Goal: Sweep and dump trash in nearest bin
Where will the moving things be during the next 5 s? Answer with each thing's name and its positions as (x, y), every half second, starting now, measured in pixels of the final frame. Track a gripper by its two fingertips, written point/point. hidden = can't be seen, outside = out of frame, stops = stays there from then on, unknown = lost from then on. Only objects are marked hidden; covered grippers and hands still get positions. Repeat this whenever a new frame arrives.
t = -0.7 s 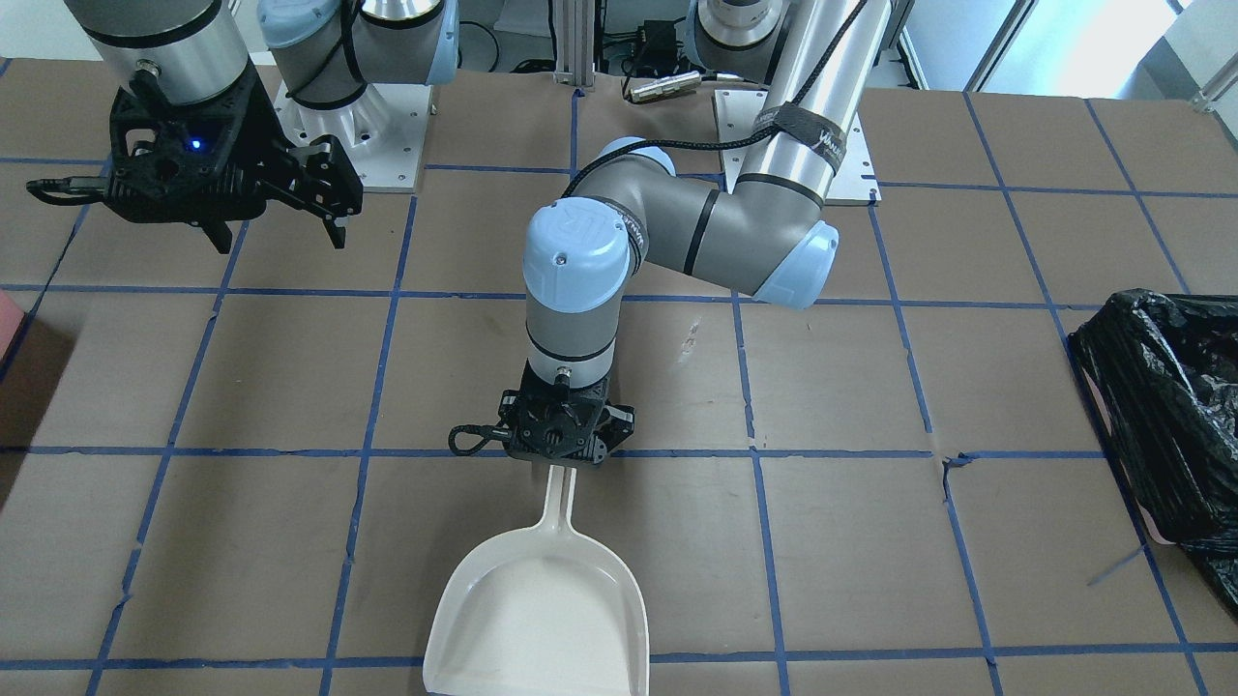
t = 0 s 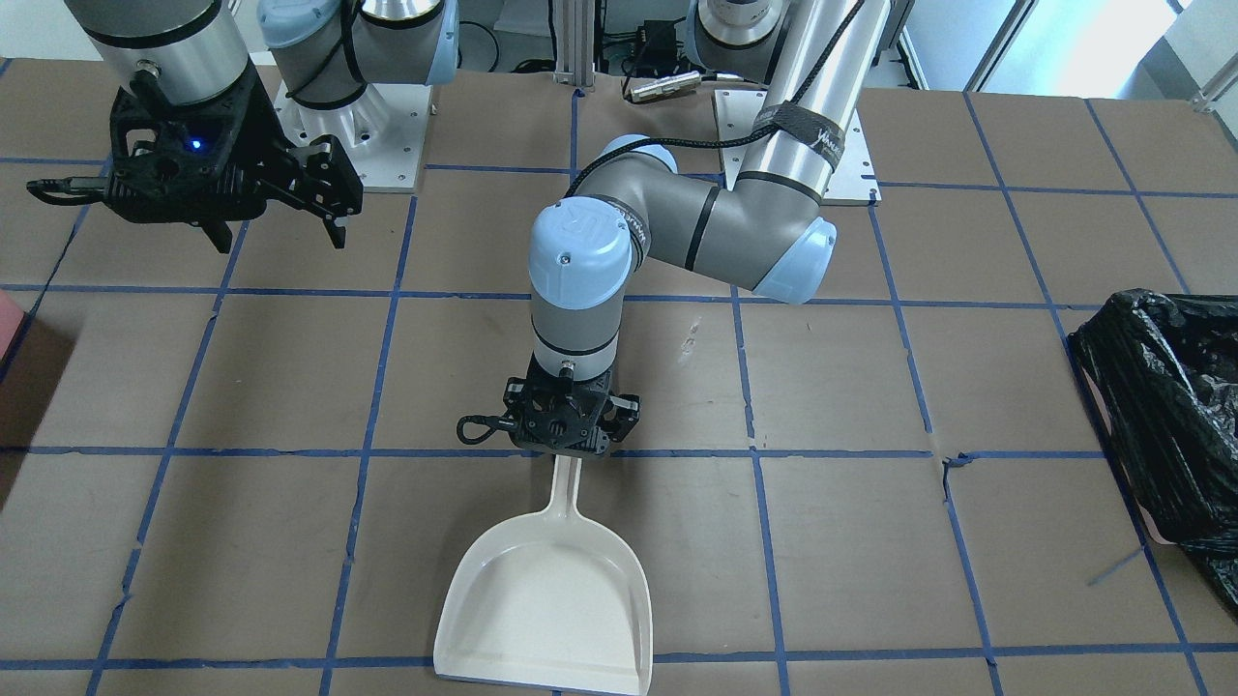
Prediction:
robot's left gripper: (582, 448)/(550, 443) (643, 464)/(564, 451) (730, 443)/(644, 427) (847, 370)/(752, 358) (918, 278)/(820, 270) (916, 269)/(817, 261) stops

